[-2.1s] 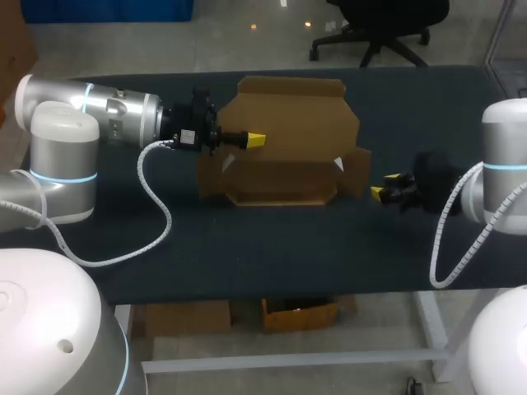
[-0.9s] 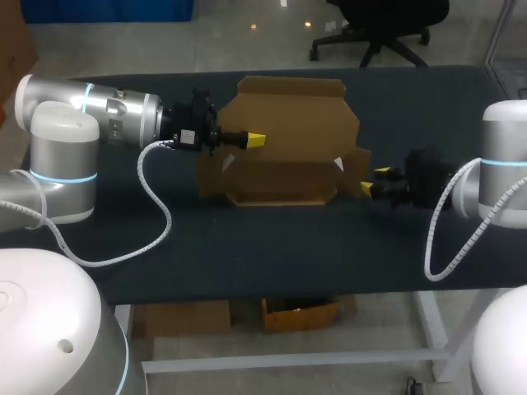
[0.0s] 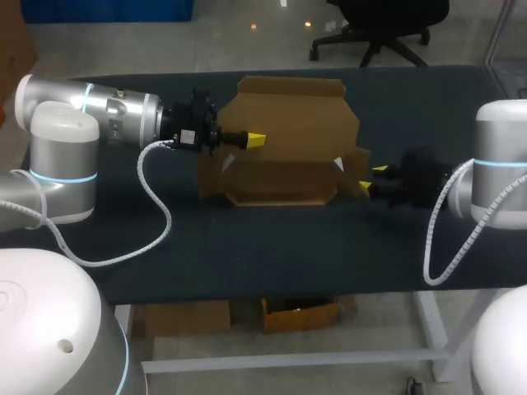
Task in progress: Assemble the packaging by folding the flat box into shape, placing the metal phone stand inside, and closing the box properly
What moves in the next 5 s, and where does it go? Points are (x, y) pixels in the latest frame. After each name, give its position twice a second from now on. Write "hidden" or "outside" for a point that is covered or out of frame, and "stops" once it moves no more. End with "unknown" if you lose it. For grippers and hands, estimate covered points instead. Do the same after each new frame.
robot's right gripper: (375, 178) (364, 176) (364, 174) (363, 176) (362, 177) (361, 179) (360, 181) (359, 182) (359, 183) (358, 187) (357, 188)

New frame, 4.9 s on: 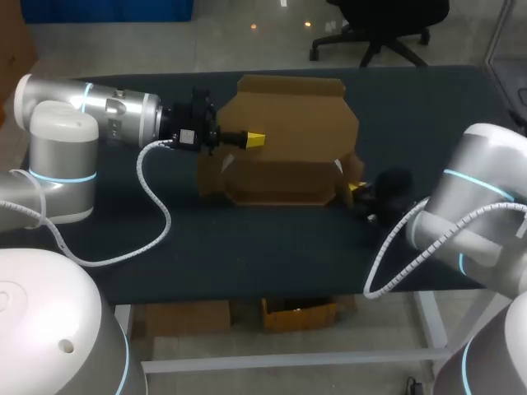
robot's right gripper: (357, 188) (354, 189) (351, 191) (348, 191) (343, 192) (338, 193) (329, 192) (323, 193) (330, 202) (338, 210) (351, 208)

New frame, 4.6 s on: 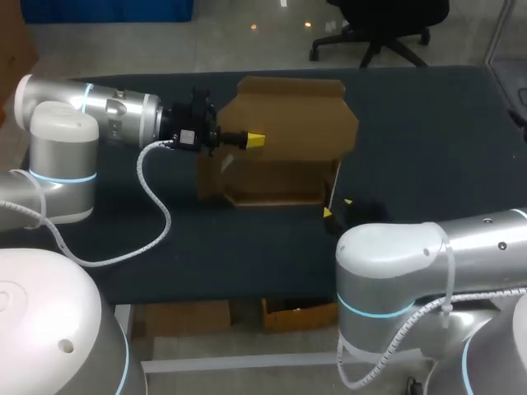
robot's right gripper: (341, 210) (352, 206) (368, 201) (375, 197) (371, 191) (366, 194) (364, 191) (357, 189) (348, 190) (341, 189) (337, 189)

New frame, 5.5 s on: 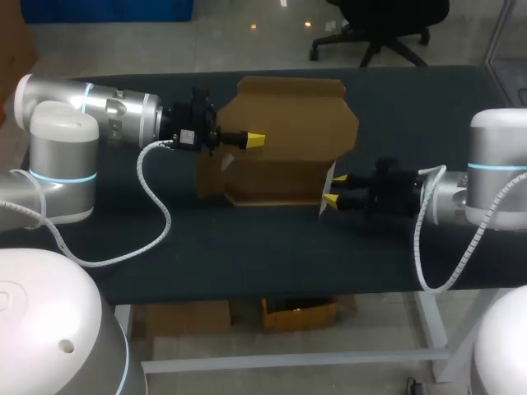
robot's right gripper: (335, 189) (333, 190) (333, 188) (336, 186) (332, 185) (329, 185) (329, 186) (328, 184) stops

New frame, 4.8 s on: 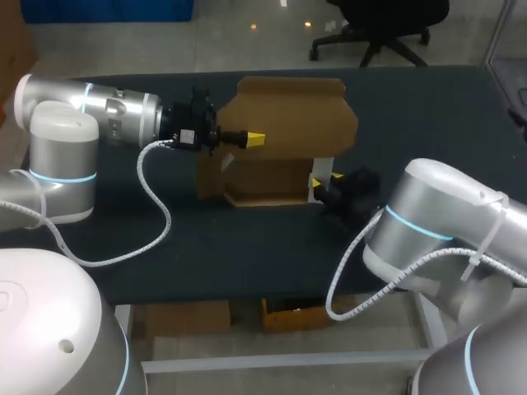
cardboard mailer box: (280, 144) (280, 144) (280, 144) (280, 144) (280, 144) (280, 144) (280, 144) (280, 144) (280, 144) (281, 145) (289, 157)
robot's left gripper: (257, 136) (257, 136) (257, 136) (257, 136) (257, 136) (257, 137) (257, 136) (257, 137) (257, 136) (253, 130) (238, 129)
robot's right gripper: (327, 181) (328, 182) (329, 182) (328, 181) (329, 182) (330, 183) (330, 183) (331, 182) (330, 181) (330, 183) (342, 183)

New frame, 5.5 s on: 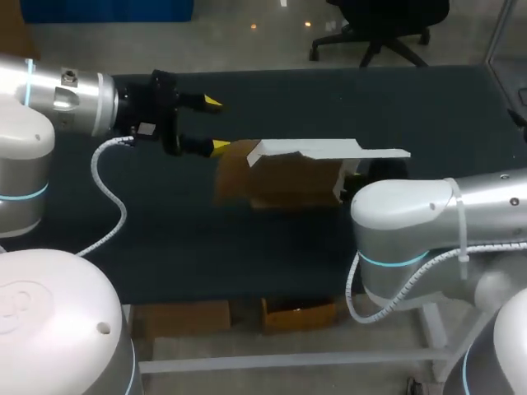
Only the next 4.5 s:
cardboard mailer box: (296, 169) (306, 167) (314, 161) (314, 156) (316, 147) (321, 136) (321, 131) (314, 132) (309, 133) (301, 141)
robot's left gripper: (218, 124) (202, 124) (187, 127) (178, 131) (177, 127) (177, 125) (175, 128) (169, 133) (167, 132) (165, 138)
robot's right gripper: (352, 177) (355, 172) (355, 169) (352, 171) (351, 170) (366, 166) (371, 170) (370, 175) (371, 175) (365, 184)

